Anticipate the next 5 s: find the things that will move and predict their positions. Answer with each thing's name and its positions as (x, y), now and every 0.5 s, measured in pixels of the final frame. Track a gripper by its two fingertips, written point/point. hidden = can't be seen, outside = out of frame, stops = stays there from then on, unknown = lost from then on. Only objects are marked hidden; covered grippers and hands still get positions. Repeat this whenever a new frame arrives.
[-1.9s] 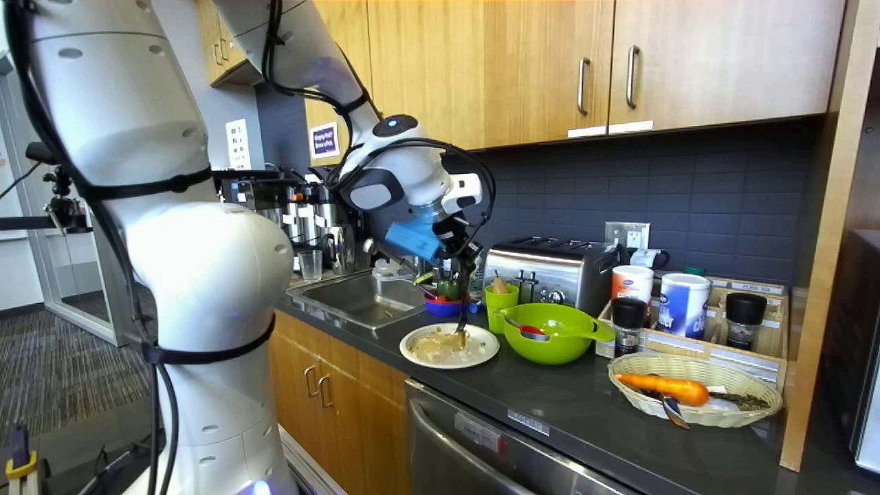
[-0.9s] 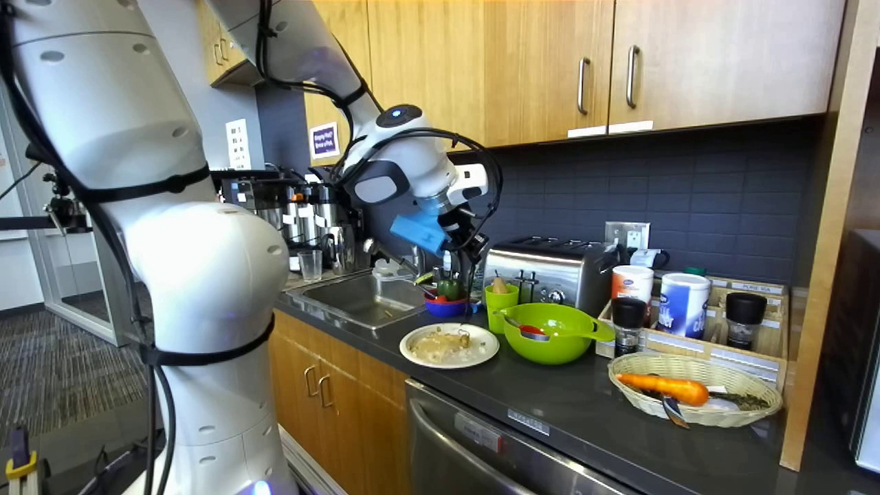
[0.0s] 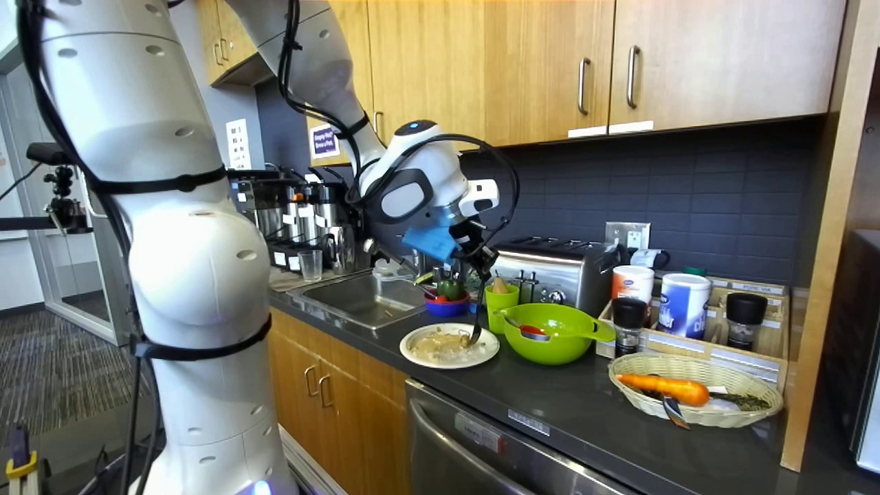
metal fork: (478, 308) (467, 296) (462, 292) (458, 289) (454, 286) (458, 290) (463, 294) (466, 297) stops
gripper: (486, 278)/(485, 278) (475, 264)/(474, 263) (465, 255)/(464, 255) (466, 258)/(465, 258) (463, 260)/(462, 260) (468, 263)/(467, 262) (473, 262)/(472, 261) (476, 266)/(475, 266) (479, 266)/(478, 265) stops

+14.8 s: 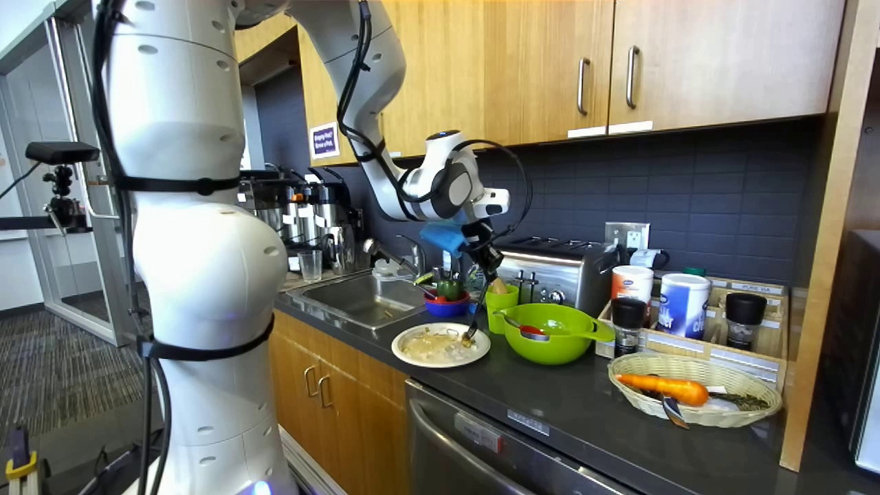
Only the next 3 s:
metal fork: (480, 307) (479, 307) (476, 305) (470, 304) (468, 303) (465, 296) (454, 280)
gripper: (492, 279)/(491, 279) (491, 279)/(490, 279) (488, 279)/(488, 278) (482, 278)/(482, 278) (481, 277)/(481, 276) (482, 269)/(482, 268) (469, 252)/(468, 251)

